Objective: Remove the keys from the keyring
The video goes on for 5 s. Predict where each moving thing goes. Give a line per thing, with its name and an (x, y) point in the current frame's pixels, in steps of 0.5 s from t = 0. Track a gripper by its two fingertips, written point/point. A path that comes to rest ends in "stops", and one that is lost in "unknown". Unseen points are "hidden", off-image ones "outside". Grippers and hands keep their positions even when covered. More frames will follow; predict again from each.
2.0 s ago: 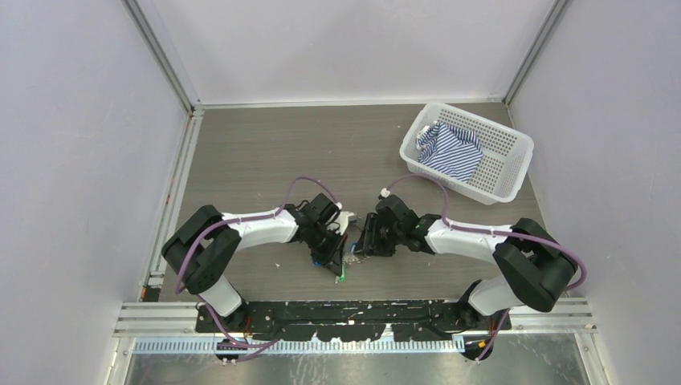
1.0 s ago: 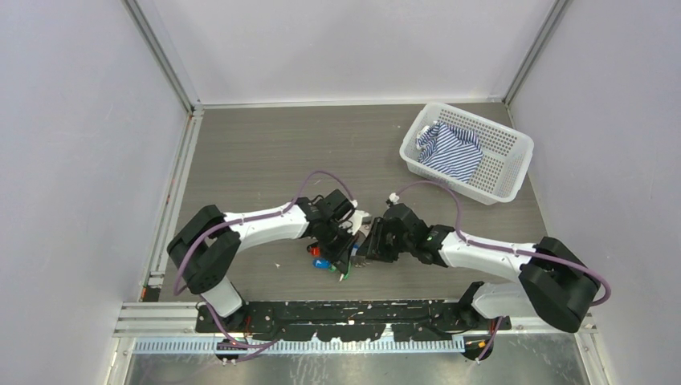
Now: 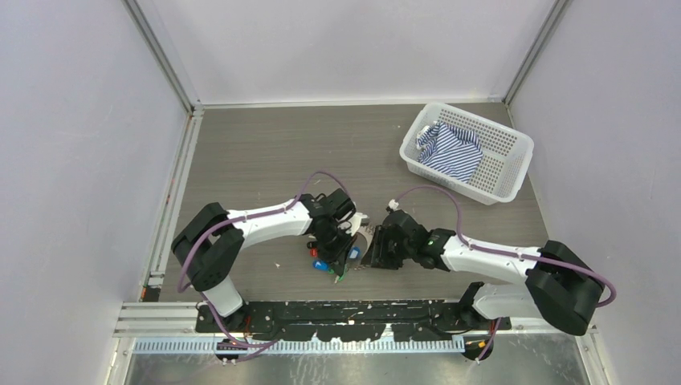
robot's left gripper: (341, 274)/(341, 274) (340, 273)/(341, 274) (341, 269)/(342, 270) (349, 269)/(350, 269) (355, 265)/(356, 265) (355, 265)/(356, 265) (354, 266)/(355, 266) (354, 264)/(355, 263) (349, 264)/(361, 256) (335, 257)/(345, 252) (329, 251)/(336, 250)
robot's right gripper: (363, 262)/(372, 264) (362, 253)/(368, 255) (369, 244)/(375, 246) (355, 253)/(363, 254) (358, 260)/(369, 257) (348, 270)/(356, 263) (353, 271)/(358, 265) (354, 266)/(356, 265) (360, 265)/(360, 265) stops

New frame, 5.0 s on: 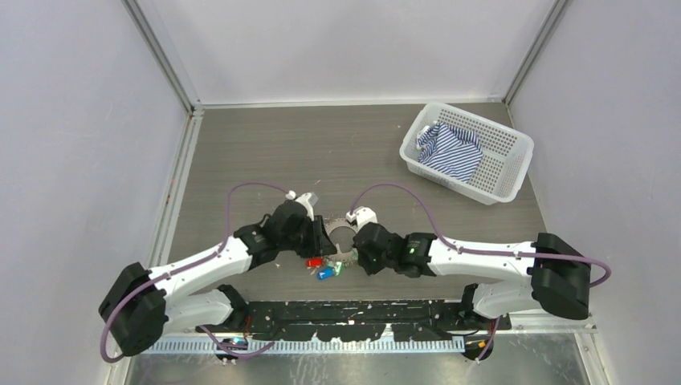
robot's left gripper: (329, 251)/(336, 250) (332, 250)/(337, 252) (336, 254)/(340, 255) (340, 255)/(344, 256) stops

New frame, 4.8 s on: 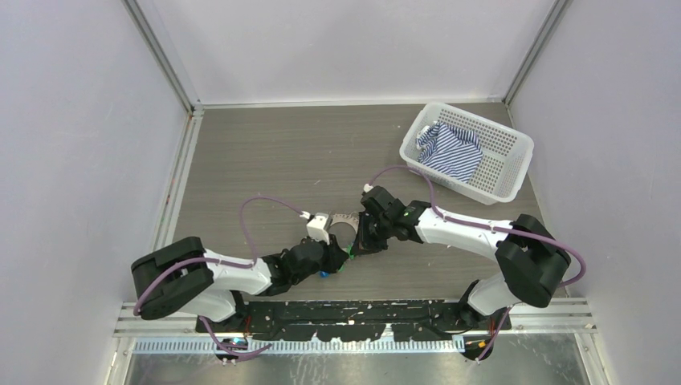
robot's left gripper: (344, 252)/(348, 253) (346, 252)/(350, 253) (348, 253)/(348, 253) (347, 251)/(347, 251) (343, 252)/(347, 254) (346, 254)/(350, 256) (343, 255)/(348, 257) (340, 250)/(345, 253) (335, 242)/(340, 246) (330, 237)/(338, 243) (336, 228)/(343, 236)

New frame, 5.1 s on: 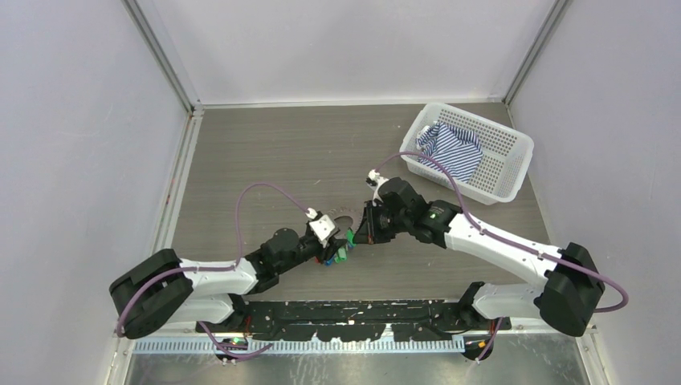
robot's left gripper: (340, 230)/(347, 239) (343, 227)/(347, 236) (345, 231)/(348, 240) (352, 231)/(353, 235) (355, 235)/(355, 237) (354, 231)/(354, 231) (352, 229)/(352, 230) (352, 226)/(355, 234) (359, 222)/(362, 232) (365, 225)/(367, 233) (367, 230)/(367, 231)
robot's right gripper: (355, 241)/(356, 240) (358, 240)/(358, 240) (361, 241)/(361, 241) (362, 239)/(363, 239) (364, 240)/(364, 239) (367, 236)/(368, 236) (372, 237)/(372, 236) stops

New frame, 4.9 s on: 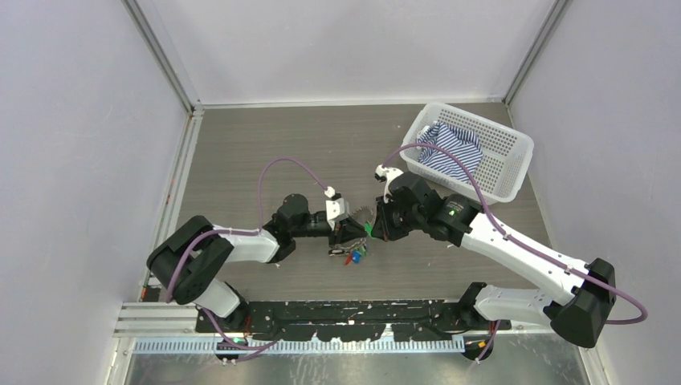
robot's left gripper: (367, 231)/(367, 233) (365, 227)/(365, 228) (362, 226)/(362, 227) (361, 221)/(363, 229) (364, 217)/(367, 226) (368, 216)/(371, 226) (371, 221)/(373, 229) (372, 224)/(372, 225) (368, 222)/(369, 223) stops

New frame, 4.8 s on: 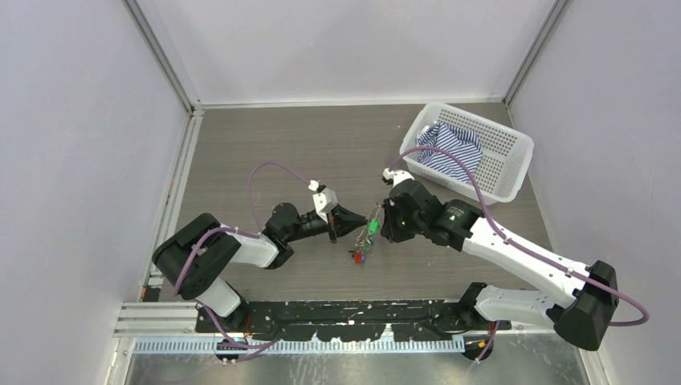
large metal keyring with colour-tagged keys: (365, 234) (364, 232) (367, 232) (368, 233) (368, 235) (368, 237) (365, 239) (362, 241) (356, 246) (340, 263) (346, 253)
robot's left gripper: (366, 218)/(367, 219) (365, 219)/(365, 220) (364, 215)/(366, 222) (365, 211)/(368, 217) (370, 213)/(372, 218) (362, 217)/(365, 223) (358, 226)/(360, 231) (358, 230)/(360, 237) (360, 241)/(362, 247) (367, 232)/(369, 237) (339, 224)/(344, 229)
robot's right gripper: (385, 232)/(385, 232) (384, 227)/(385, 226) (385, 220)/(385, 220) (384, 219)/(385, 219) (380, 215)/(380, 215) (373, 217)/(374, 217) (369, 222)/(369, 222) (368, 224)/(368, 223) (370, 229)/(370, 229) stops

